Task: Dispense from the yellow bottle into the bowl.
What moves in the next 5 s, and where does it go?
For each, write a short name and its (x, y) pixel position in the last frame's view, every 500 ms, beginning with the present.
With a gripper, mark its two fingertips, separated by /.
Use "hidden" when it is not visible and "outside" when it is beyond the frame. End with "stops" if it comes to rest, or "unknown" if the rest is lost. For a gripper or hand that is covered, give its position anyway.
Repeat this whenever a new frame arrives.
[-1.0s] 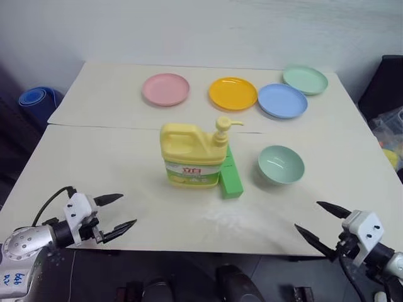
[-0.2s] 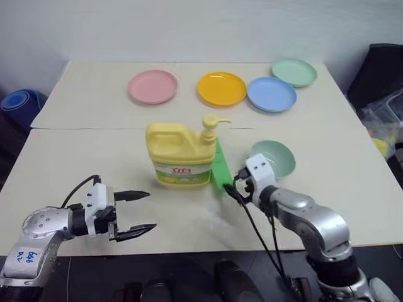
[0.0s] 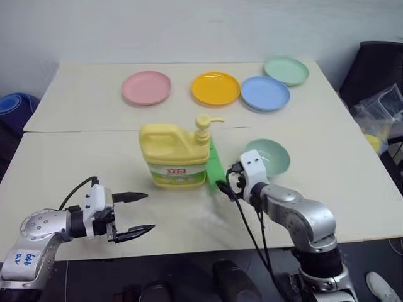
green rectangular block: (213, 165) (211, 158) (214, 159) (240, 169) (327, 155) (337, 159) (334, 163) (337, 163) (338, 164) (336, 163) (334, 162)
pale green bowl: (267, 158) (264, 157) (262, 157) (267, 158) (272, 160) (273, 160) (274, 160) (276, 160) (273, 153) (261, 139) (249, 125)
yellow bottle pump head: (206, 122) (203, 122) (201, 122) (206, 123) (212, 123) (213, 123) (214, 122) (216, 122) (217, 121) (215, 121) (212, 121)
left gripper: (148, 196)/(156, 225) (145, 198)/(152, 227) (145, 198)/(153, 227) (152, 199)/(160, 229) (165, 181)/(175, 211) (165, 177)/(175, 206) (162, 179)/(173, 208) (159, 175)/(170, 203) (168, 158)/(176, 182) (200, 131)/(204, 144) (232, 104)/(232, 106)
right gripper: (216, 182)/(233, 167) (208, 186)/(227, 169) (210, 186)/(228, 173) (245, 201)/(265, 188) (327, 184)/(348, 172) (315, 181)/(332, 162) (258, 182)/(272, 162) (253, 175)/(264, 164) (255, 169)/(264, 163) (247, 162)/(255, 154) (238, 155)/(246, 145)

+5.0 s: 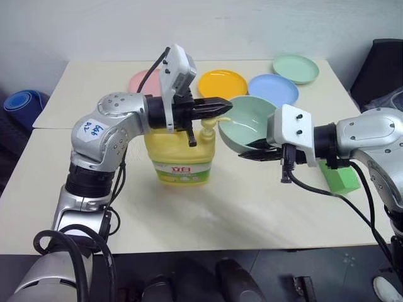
green rectangular block: (334, 162) (331, 162) (329, 163) (333, 162) (333, 162) (339, 167) stops
pale green bowl: (249, 125) (243, 130) (242, 130) (276, 138) (286, 164) (293, 167) stops
yellow bottle pump head: (212, 121) (209, 125) (207, 128) (210, 124) (209, 123) (219, 122) stops
left gripper: (232, 104)/(232, 106) (229, 108)/(230, 110) (226, 112)/(227, 114) (184, 86)/(186, 89) (149, 196)/(150, 204) (134, 211)/(139, 226) (125, 185)/(144, 194) (122, 183)/(146, 190) (122, 182)/(147, 188) stops
right gripper: (238, 155)/(246, 145) (232, 159)/(240, 148) (232, 159)/(239, 148) (261, 158)/(269, 151) (268, 183)/(275, 169) (267, 238)/(276, 206) (292, 194)/(322, 185) (295, 196)/(326, 193) stops

